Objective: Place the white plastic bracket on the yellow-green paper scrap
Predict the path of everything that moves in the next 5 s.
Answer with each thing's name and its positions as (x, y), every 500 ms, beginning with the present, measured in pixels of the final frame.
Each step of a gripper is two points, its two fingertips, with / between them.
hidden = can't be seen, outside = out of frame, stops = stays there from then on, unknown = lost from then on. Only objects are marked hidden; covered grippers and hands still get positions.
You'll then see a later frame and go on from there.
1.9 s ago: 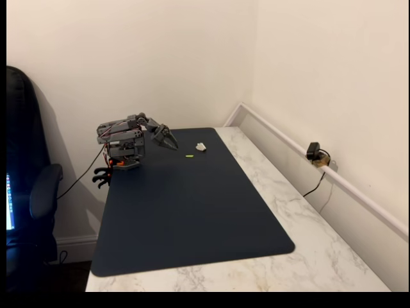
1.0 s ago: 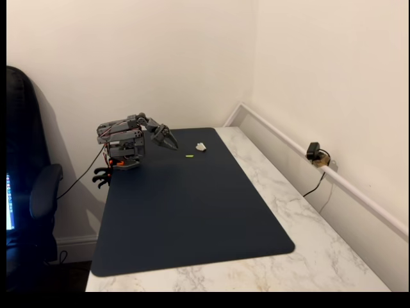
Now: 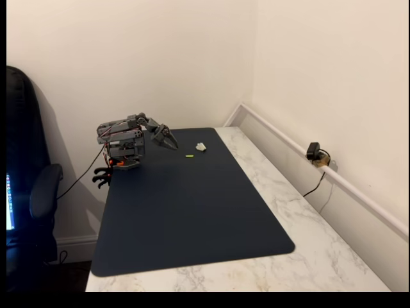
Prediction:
grey robot gripper: (177, 150)/(178, 148) (174, 139)/(176, 137) (180, 128)/(182, 127) (182, 133)/(187, 130) (184, 137)/(192, 133) (188, 143)/(197, 138) (194, 145)/(204, 139) (196, 147)/(207, 141) (196, 150)/(207, 144) (196, 151)/(204, 147) (196, 146)/(201, 143)

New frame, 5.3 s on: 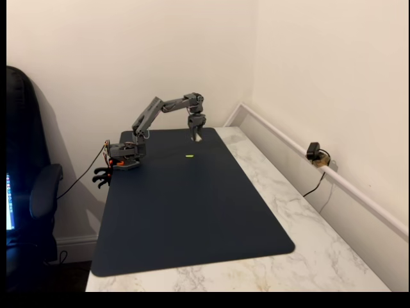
white plastic bracket: (196, 137) (191, 139) (188, 146) (189, 151) stops
grey robot gripper: (195, 141)/(201, 137) (189, 143)/(195, 139) (186, 150)/(192, 146) (186, 154)/(194, 150) (186, 155)/(196, 150) (184, 152)/(194, 148) (182, 148)/(188, 145) (180, 145)/(182, 142) (177, 145)/(179, 143) (175, 149)/(176, 147) (172, 152)/(174, 150)

